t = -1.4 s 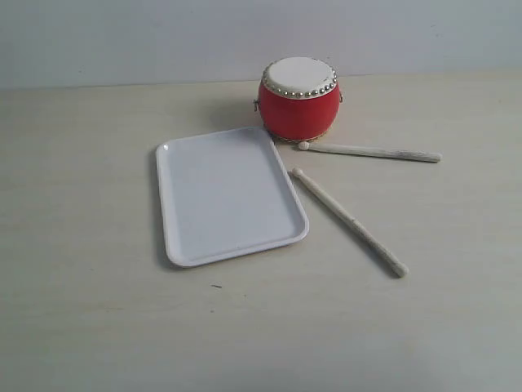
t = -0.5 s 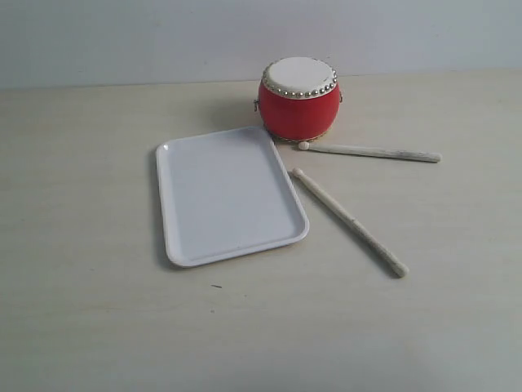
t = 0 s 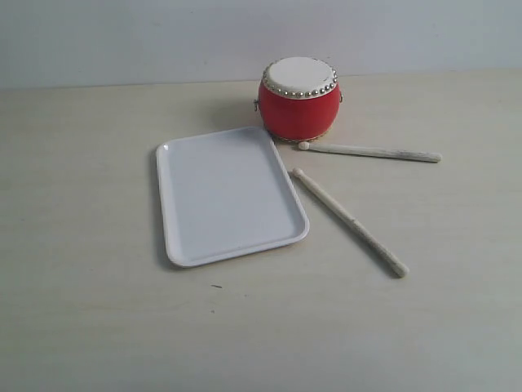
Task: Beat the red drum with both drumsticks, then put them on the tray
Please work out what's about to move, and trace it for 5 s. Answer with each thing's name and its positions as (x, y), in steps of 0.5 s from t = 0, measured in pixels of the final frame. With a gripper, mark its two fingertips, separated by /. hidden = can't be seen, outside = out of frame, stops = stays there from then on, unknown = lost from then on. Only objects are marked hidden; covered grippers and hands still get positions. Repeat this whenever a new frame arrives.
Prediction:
robot's right gripper: outside outside outside outside outside (497, 53)/(497, 53) (446, 108)/(446, 108) (422, 121)/(424, 117) (411, 154)/(412, 136) (412, 160)/(413, 142) (416, 172)/(415, 157)

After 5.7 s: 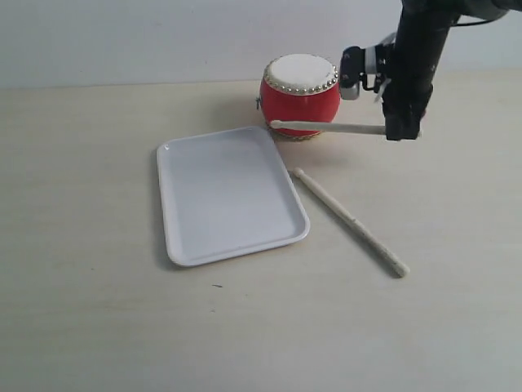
wooden drumstick: (346, 128) (277, 31) (200, 60) (162, 65) (146, 66) (157, 61) (144, 67) (131, 72) (131, 73) (123, 73) (91, 73)
robot's left gripper: outside outside outside outside outside (116, 78)/(139, 85) (139, 70)/(167, 73) (146, 73)/(163, 77) (154, 74)/(160, 76) (146, 86)/(153, 88) (103, 82)/(114, 83)
robot's right gripper: (395, 143)/(394, 135) (310, 69)/(315, 62) (213, 106)/(217, 103) (170, 115)/(173, 111) (157, 122)/(162, 117) (169, 115)/(176, 111) (153, 119)/(159, 116) (141, 129)/(146, 125) (141, 130)/(146, 126) (148, 143)/(167, 124) (300, 108)/(327, 90)

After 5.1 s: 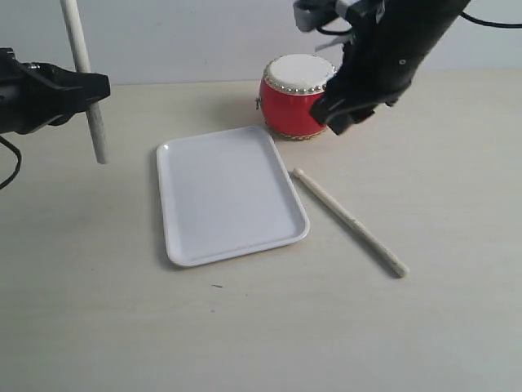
wooden drumstick: (84, 73) (84, 81) (84, 81) (84, 81) (84, 81) (84, 81) (85, 82) (89, 14) hidden hidden (229, 101)
wooden drumstick: (350, 221) (350, 221) (350, 221) (350, 221) (350, 221) (349, 222) (347, 222) (381, 53) hidden hidden (363, 101)
robot's left gripper: (101, 85)/(112, 86) (100, 94)/(111, 95) (100, 94)/(111, 95) (100, 94)/(111, 95) (100, 94)/(111, 95) (101, 95)/(112, 96) (101, 96)/(112, 97) (105, 32)/(116, 33) outside (182, 80)/(193, 87) (219, 130)/(228, 136)
robot's right gripper: (332, 133)/(358, 115) (359, 220)/(383, 203) (357, 250)/(379, 233) (350, 250)/(372, 233) (349, 250)/(372, 233) (351, 252)/(373, 235) (361, 253)/(371, 246) (381, 99)/(394, 92) outside (398, 94)/(408, 88) (380, 124)/(390, 119)

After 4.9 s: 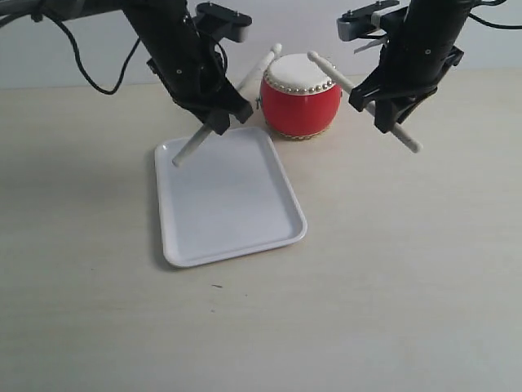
wooden drumstick: (228, 105) (237, 87) (232, 84) (229, 72) (226, 60) (237, 88) (236, 76) (236, 123) (237, 53) (242, 96) (247, 99)
wooden drumstick: (365, 102) (356, 96) (348, 111) (347, 120) (346, 130) (340, 87) (340, 100) (353, 50) (334, 115) (351, 31) (365, 8)
robot's left gripper: (217, 123)/(226, 129) (225, 107)/(234, 113) (220, 104)/(229, 110) (221, 119)/(228, 125) (216, 91)/(224, 98) (226, 137)/(234, 143) (230, 96)/(238, 102) (224, 153)/(232, 159) (231, 71)/(240, 77) (237, 137)/(245, 141) (233, 69)/(243, 73)
robot's right gripper: (380, 131)/(390, 126) (369, 125)/(379, 121) (360, 139)/(369, 136) (362, 88)/(373, 85) (354, 157)/(364, 154) (345, 131)/(354, 129) (342, 133)/(352, 131) (349, 79)/(360, 77) (337, 170)/(347, 168) (351, 45)/(363, 44) (350, 47)/(362, 46)

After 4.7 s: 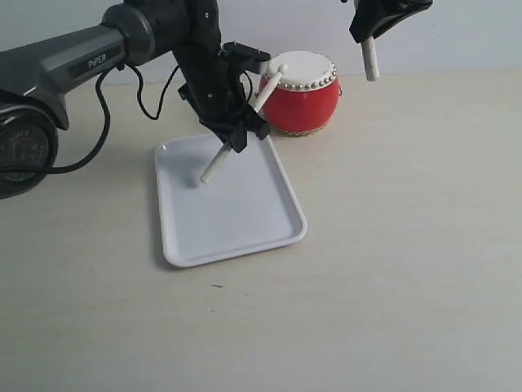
wooden drumstick: (244, 123) (249, 83) (199, 51) (82, 29) (28, 17) (28, 20) (29, 19) (31, 21) (44, 31) (64, 49) (81, 66)
wooden drumstick: (361, 4) (368, 11) (365, 22) (325, 56) (281, 101) (278, 129) (269, 156) (266, 169) (266, 177) (268, 180) (270, 182)
robot's left gripper: (234, 142)/(242, 147) (236, 21)/(247, 25) (221, 106)/(230, 111) (73, 31)/(88, 36) (45, 15)/(61, 20) (45, 16)/(61, 21) (47, 16)/(62, 22) (48, 19)/(64, 24) (48, 19)/(64, 24) (52, 28)/(67, 33) (104, 87)/(115, 91)
robot's right gripper: (354, 38)/(365, 36) (351, 42)/(363, 41) (366, 53)/(378, 52) (307, 104)/(319, 103) (286, 143)/(298, 141) (275, 161)/(286, 160) (260, 196)/(271, 194) (272, 205)/(283, 202) (272, 207)/(283, 203) (263, 210)/(293, 201) (255, 148)/(286, 135)

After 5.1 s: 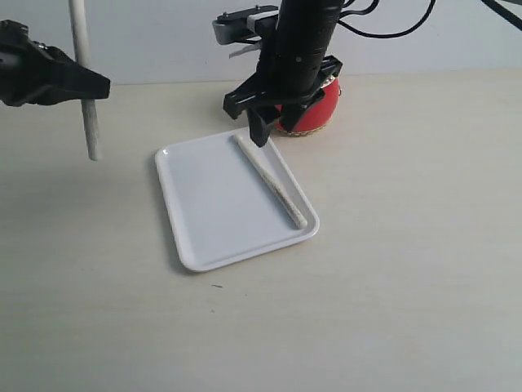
wooden drumstick: (84, 70) (70, 58) (81, 55) (107, 52) (122, 50) (123, 49) (132, 48) (163, 45) (180, 60) (192, 71) (220, 98)
robot's left gripper: (103, 86)/(112, 87) (95, 73)/(98, 70) (97, 69)/(100, 64) (141, 65)/(144, 60) (150, 60)/(153, 55) (151, 60)/(153, 54) (115, 58)/(123, 39) (104, 59)/(111, 43) (104, 52)/(104, 52) (19, 47)/(20, 47) outside
robot's right gripper: (255, 144)/(286, 130) (183, 142)/(208, 132) (125, 110)/(148, 104) (119, 112)/(143, 107) (122, 112)/(138, 109) (127, 110)/(135, 109) (127, 108)/(135, 108) (181, 106)/(192, 105) (197, 122)/(208, 121) (198, 128)/(209, 127) (210, 143)/(221, 143)

